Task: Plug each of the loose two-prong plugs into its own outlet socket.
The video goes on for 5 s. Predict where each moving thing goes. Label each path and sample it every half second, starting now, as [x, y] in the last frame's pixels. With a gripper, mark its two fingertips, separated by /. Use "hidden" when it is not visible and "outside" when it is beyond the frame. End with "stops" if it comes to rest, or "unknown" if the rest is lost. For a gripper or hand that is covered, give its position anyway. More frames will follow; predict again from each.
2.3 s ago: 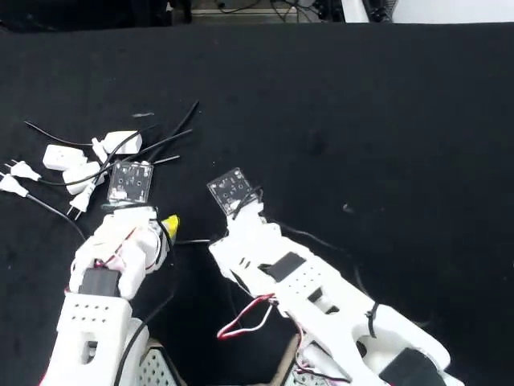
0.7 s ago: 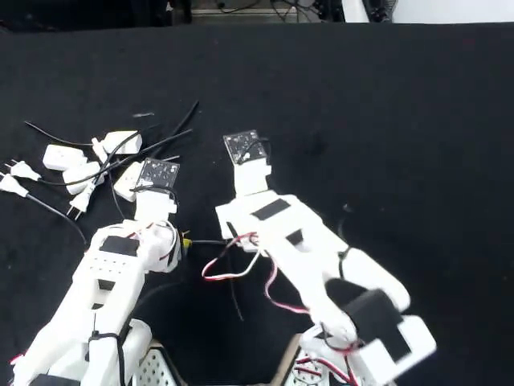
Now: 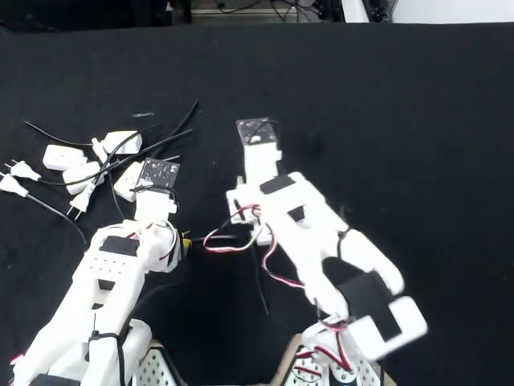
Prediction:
left gripper: [190, 242]/[178, 240] [180, 229]/[160, 227] [169, 216]/[142, 213] [168, 209]/[136, 204] [181, 212]/[149, 203] [188, 212]/[153, 208] [193, 211]/[156, 210] [187, 208]/[150, 209] [173, 206]/[135, 208] [159, 204]/[120, 207] [151, 203]/[112, 206]
right gripper: [243, 221]/[258, 216] [233, 231]/[245, 223] [224, 241]/[231, 230] [216, 248]/[220, 235] [209, 251]/[213, 238] [208, 242]/[214, 230] [208, 235]/[215, 223] [207, 234]/[214, 222] [202, 235]/[210, 223] [198, 236]/[206, 224] [196, 234]/[205, 223]

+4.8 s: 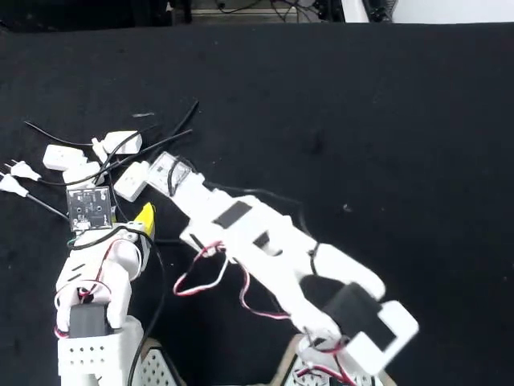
left gripper: [151, 203]/[112, 206] [151, 203]/[112, 206] [151, 203]/[112, 206] [151, 203]/[112, 206] [160, 208]/[123, 207] [169, 213]/[133, 208] [177, 217]/[142, 208] [176, 215]/[142, 207] [175, 208]/[140, 207] stops

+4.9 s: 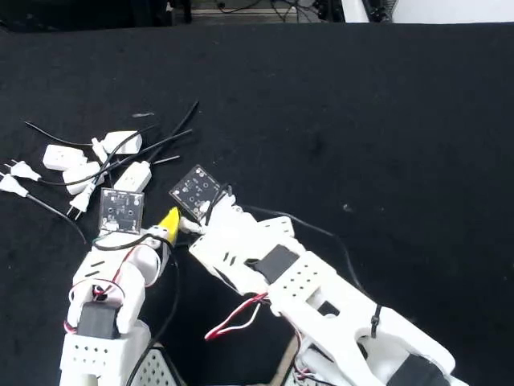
left gripper: [177, 207]/[141, 207] [177, 208]/[142, 207] [177, 209]/[143, 208] [177, 210]/[145, 208] [178, 212]/[148, 210] [179, 213]/[150, 212] [180, 214]/[151, 212] [174, 206]/[138, 206] stops

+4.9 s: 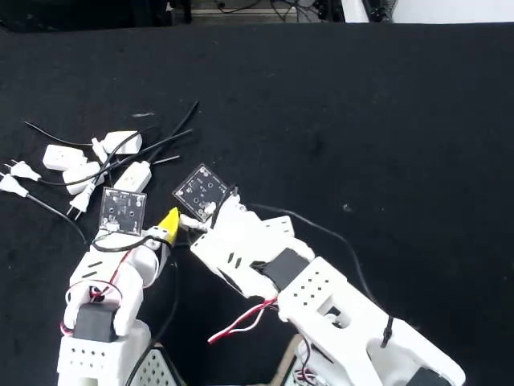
white outlet socket with black cord: [271, 232] [271, 232] hidden [271, 232] [271, 232] [271, 232] [271, 232] [271, 232] [271, 232] [271, 232] [275, 243]
white two-prong plug with black cord: [194, 223] [195, 217] [236, 191] [283, 191] [295, 194] [296, 198] [298, 202] [306, 208] [335, 232] [346, 241] [346, 240]
left gripper: [177, 207]/[142, 207] [173, 203]/[137, 203] [156, 197]/[120, 203] [157, 199]/[120, 204] [158, 201]/[122, 206] [159, 202]/[124, 206] [178, 202]/[142, 205] [217, 215]/[185, 212] [251, 218]/[221, 217] [271, 214]/[248, 217] [280, 222]/[257, 227]
right gripper: [195, 229]/[202, 217] [196, 224]/[203, 211] [234, 199]/[244, 188] [284, 198]/[296, 192] [296, 203]/[308, 198] [297, 208]/[310, 203] [298, 211]/[311, 206] [306, 216]/[319, 211] [335, 232]/[348, 230] [347, 239]/[359, 237] [347, 238]/[359, 236]

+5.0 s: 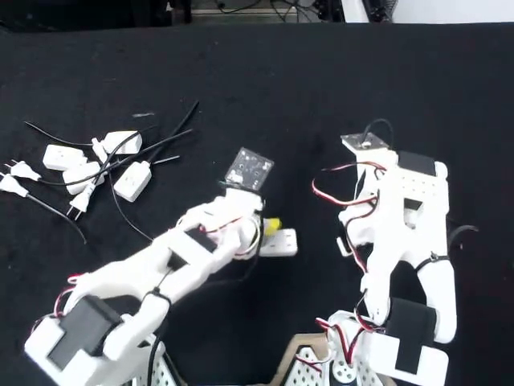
white outlet socket with black cord: [275, 243] [275, 248] [275, 248] [274, 256] [272, 258] [264, 250] stops
white two-prong plug with black cord: [346, 240] [345, 242] [333, 246] [316, 244] [304, 252] [294, 242] [286, 232] [261, 216] [257, 218] [262, 222] [268, 226]
left gripper: [280, 222]/[257, 227] [267, 217]/[239, 223] [239, 228]/[218, 233] [246, 262]/[235, 263] [245, 269]/[235, 271] [242, 272]/[231, 274] [233, 271]/[222, 274] [230, 273]/[219, 275] [223, 268]/[211, 270] stops
right gripper: [347, 238]/[359, 236] [346, 240]/[358, 238] [332, 252]/[345, 247] [315, 250]/[328, 244] [304, 257]/[316, 251] [295, 249]/[306, 241] [287, 239]/[298, 230] [262, 224]/[274, 216] [258, 225]/[269, 217] [261, 227]/[273, 219] [265, 227]/[277, 221]

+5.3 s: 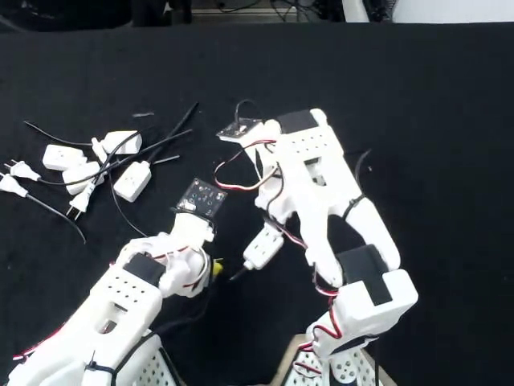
white outlet socket with black cord: [263, 249] [262, 249] [262, 250] [253, 252] [251, 251] [247, 248] [246, 250] stops
white two-prong plug with black cord: [271, 228] [271, 226] [271, 224] [259, 226] [257, 225] [255, 228] [252, 229] [251, 230] hidden hidden [247, 228]
left gripper: [222, 267]/[210, 269] [222, 267]/[210, 269] [222, 267]/[210, 269] [222, 267]/[210, 269] [222, 267]/[210, 269] [222, 267]/[210, 269] [222, 267]/[210, 269] [222, 267]/[210, 269] [219, 264]/[206, 266] [202, 256]/[190, 257] [184, 249]/[172, 250]
right gripper: [267, 228]/[279, 222] [268, 227]/[280, 221] [268, 226]/[280, 220] [258, 228]/[270, 222] [255, 228]/[267, 220] [251, 229]/[263, 222] [249, 232]/[261, 224] [249, 232]/[261, 224] [251, 231]/[263, 223] [250, 233]/[262, 225] [248, 237]/[260, 228]

